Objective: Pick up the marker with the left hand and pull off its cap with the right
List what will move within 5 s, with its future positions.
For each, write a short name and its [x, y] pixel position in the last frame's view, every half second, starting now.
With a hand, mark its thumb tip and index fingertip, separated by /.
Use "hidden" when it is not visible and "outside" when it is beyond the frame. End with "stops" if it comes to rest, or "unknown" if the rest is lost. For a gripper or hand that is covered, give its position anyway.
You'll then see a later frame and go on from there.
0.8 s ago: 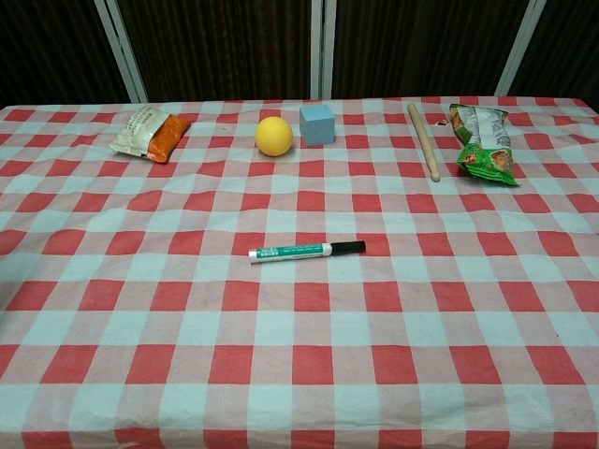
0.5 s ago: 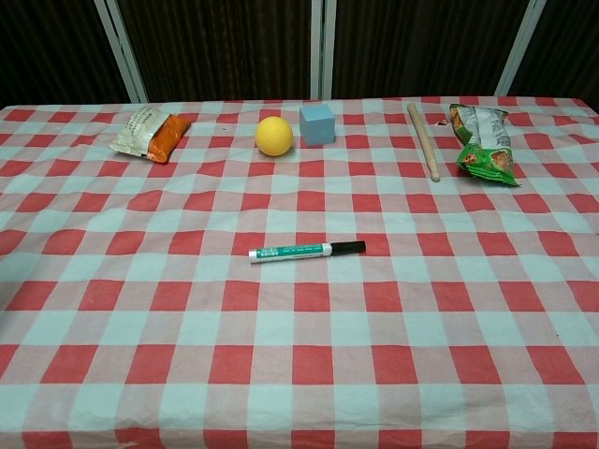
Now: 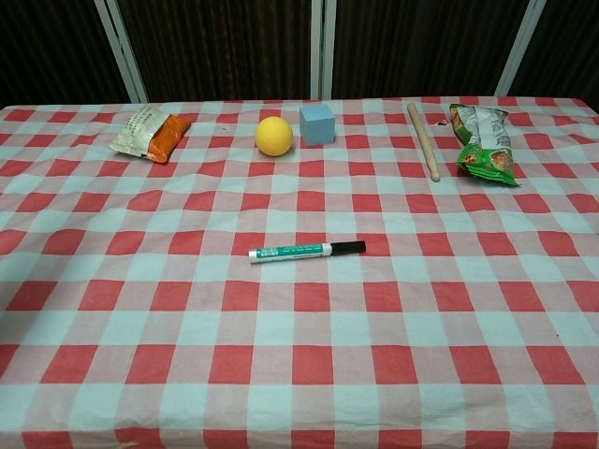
green and white marker: [296, 252] [296, 252] [296, 252] [296, 252] [296, 252] [296, 252] [296, 252] [297, 247] [302, 239] [329, 216] [342, 201]
black marker cap: [348, 248] [348, 248] [348, 248] [348, 248] [348, 248] [348, 248] [348, 248] [349, 241] [353, 230] [385, 208] [401, 193]
left robot hand: outside outside [250, 217]/[261, 167] [283, 264]/[296, 219] [280, 274]/[291, 236] [280, 268]/[286, 241] [278, 268]/[284, 245] [282, 262]/[284, 241] [288, 253]/[288, 233] [312, 231]/[312, 210] [324, 216]/[324, 195]
right robot hand: outside outside outside outside outside outside outside outside outside [487, 180]/[449, 133] [446, 193]/[414, 155]

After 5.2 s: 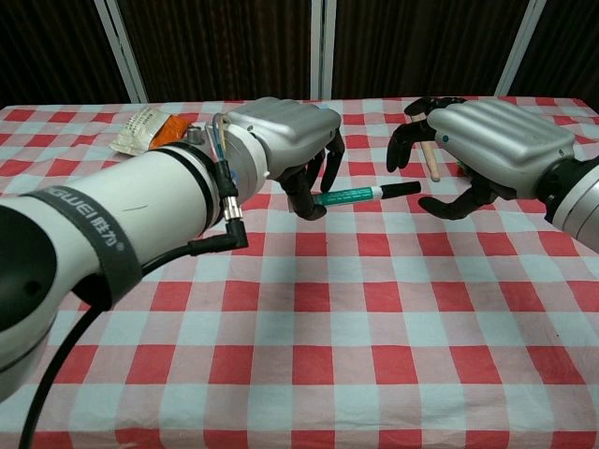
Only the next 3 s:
green and white marker: [342, 197] [343, 196] [342, 198] [337, 196] [299, 192] [252, 214] [241, 225]
black marker cap: [401, 189] [402, 189] [401, 191] [409, 188] [434, 190] [446, 223] [442, 237]
left robot hand: [324, 211]/[324, 191] [324, 211]/[324, 191] [324, 213]/[323, 193] [318, 210]/[316, 190] [280, 205]/[279, 186] [233, 220]/[235, 196] [194, 199]/[209, 149]
right robot hand: [419, 201]/[390, 170] [408, 204]/[385, 180] [404, 201]/[391, 184] [408, 194]/[411, 187] [434, 196]/[445, 191] [451, 225]/[455, 207] [481, 218]/[452, 138]

